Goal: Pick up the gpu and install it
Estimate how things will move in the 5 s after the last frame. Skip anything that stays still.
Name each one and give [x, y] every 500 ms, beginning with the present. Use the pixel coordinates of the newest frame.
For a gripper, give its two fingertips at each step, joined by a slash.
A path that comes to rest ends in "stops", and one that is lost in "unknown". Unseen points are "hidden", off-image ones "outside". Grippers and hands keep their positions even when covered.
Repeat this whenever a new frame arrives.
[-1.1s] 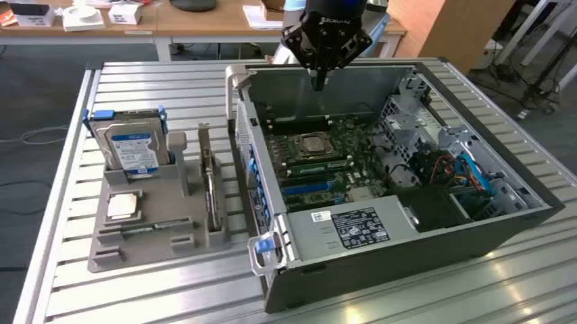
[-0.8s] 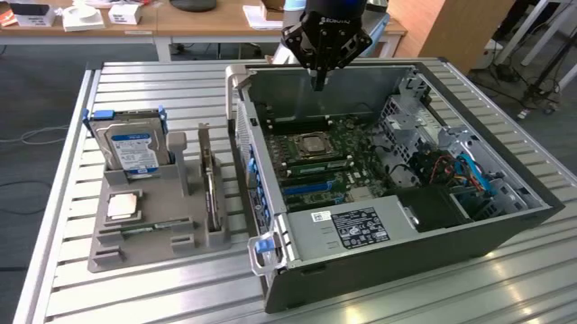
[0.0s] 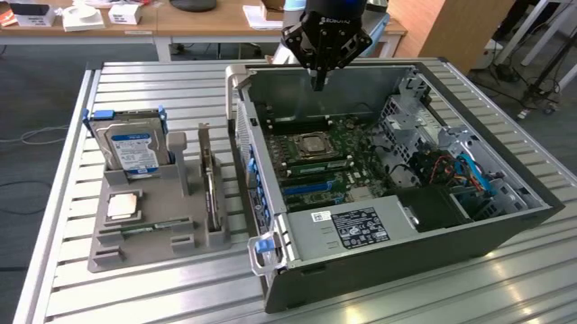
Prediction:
black two-finger gripper: [316, 89]/[321, 89] [306, 90]/[311, 90] [296, 91]/[302, 91] [286, 92]/[292, 92] [275, 93]/[281, 93] [258, 95]/[264, 95] [243, 97]/[248, 97] [228, 98]/[233, 98] [217, 99]/[222, 99] [211, 100]/[216, 100] [205, 101]/[211, 101]

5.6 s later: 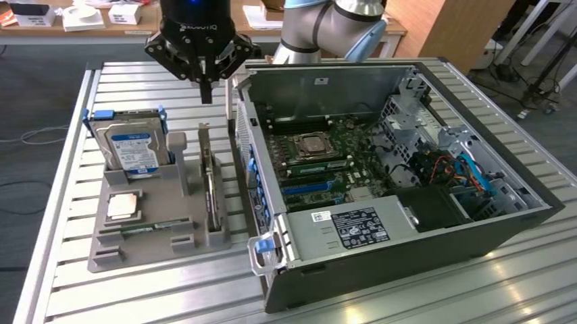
black two-finger gripper: [204, 103]/[209, 103] [205, 110]/[210, 110] [206, 117]/[211, 117] [206, 120]/[212, 120] [207, 123]/[212, 123] [207, 127]/[213, 127] [207, 129]/[213, 129] [207, 129]/[213, 129] [201, 129]/[220, 128] [197, 131]/[224, 129] [197, 134]/[224, 132]

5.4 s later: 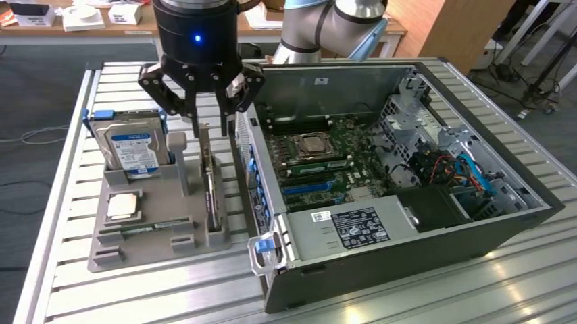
black two-finger gripper: [197, 137]/[225, 135] [198, 141]/[225, 140] [198, 146]/[225, 144] [198, 150]/[225, 149] [199, 155]/[225, 153] [199, 159]/[225, 158] [200, 164]/[225, 162] [200, 168]/[225, 167] [201, 172]/[225, 170] [201, 175]/[225, 173] [201, 178]/[225, 176]

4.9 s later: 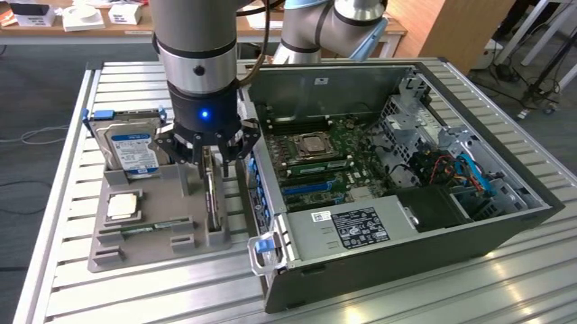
black two-finger gripper: [202, 177]/[225, 176] [198, 179]/[221, 177] [196, 180]/[219, 178] [196, 181]/[218, 179] [196, 183]/[219, 182] [196, 186]/[219, 184] [197, 188]/[219, 186] [197, 190]/[220, 188] [198, 191]/[220, 189] stops

